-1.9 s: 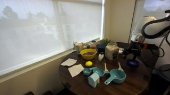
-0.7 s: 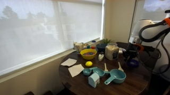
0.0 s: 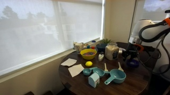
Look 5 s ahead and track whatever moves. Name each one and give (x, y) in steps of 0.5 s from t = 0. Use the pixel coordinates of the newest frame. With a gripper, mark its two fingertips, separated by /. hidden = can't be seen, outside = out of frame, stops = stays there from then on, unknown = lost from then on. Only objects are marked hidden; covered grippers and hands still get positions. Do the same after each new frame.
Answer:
blue jar lid: (133, 63) (133, 63) (131, 62) (131, 62) (129, 59) (129, 58) (129, 57) (128, 53) (126, 45) (126, 42) (123, 41)
gripper: (130, 61)/(124, 61) (129, 61)/(124, 61) (127, 61)/(126, 61) (127, 61)/(126, 61) (125, 57)/(125, 57) (125, 56)/(125, 56) (125, 55)/(124, 55) (124, 52)/(123, 52) (123, 43)/(123, 43) (123, 40)/(122, 40) (121, 37)/(120, 37)

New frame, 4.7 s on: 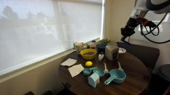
blue jar lid: (126, 42) (122, 40) (118, 38) (115, 37) (115, 38) (115, 40) (115, 39) (115, 38) stops
gripper: (123, 40)/(122, 40) (119, 35)/(119, 35) (114, 35)/(114, 35) (114, 33)/(113, 33) (114, 34)/(114, 33) (114, 37)/(114, 36) (115, 36)/(115, 36) (116, 35)/(116, 35) (116, 35)/(116, 34) (119, 34)/(119, 33) (119, 35)/(119, 34)

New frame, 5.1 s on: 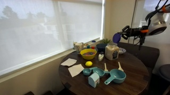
blue jar lid: (117, 38) (115, 39) (114, 39) (114, 39) (114, 40) (114, 40) (114, 41) (115, 40) (115, 39) (115, 41) (115, 40)
gripper: (118, 35)/(118, 34) (116, 38)/(116, 37) (116, 37)/(116, 37) (115, 35)/(115, 35) (116, 37)/(116, 37) (116, 37)/(116, 36) (116, 37)/(117, 36) (117, 38)/(117, 38) (117, 35)/(117, 34) (117, 38)/(117, 38) (117, 37)/(117, 36)

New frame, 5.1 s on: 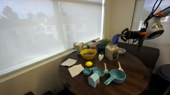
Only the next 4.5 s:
blue jar lid: (115, 39) (115, 33) (122, 38) (129, 42) (137, 48) (137, 53) (129, 58) (128, 60) (127, 61) (127, 62)
gripper: (117, 36)/(117, 36) (117, 30)/(117, 29) (120, 29)/(120, 28) (126, 36)/(126, 36) (136, 44)/(136, 44) (136, 50)/(136, 50) (127, 55)/(127, 55) (127, 57)/(125, 57) (127, 51)/(124, 51) (134, 38)/(133, 39)

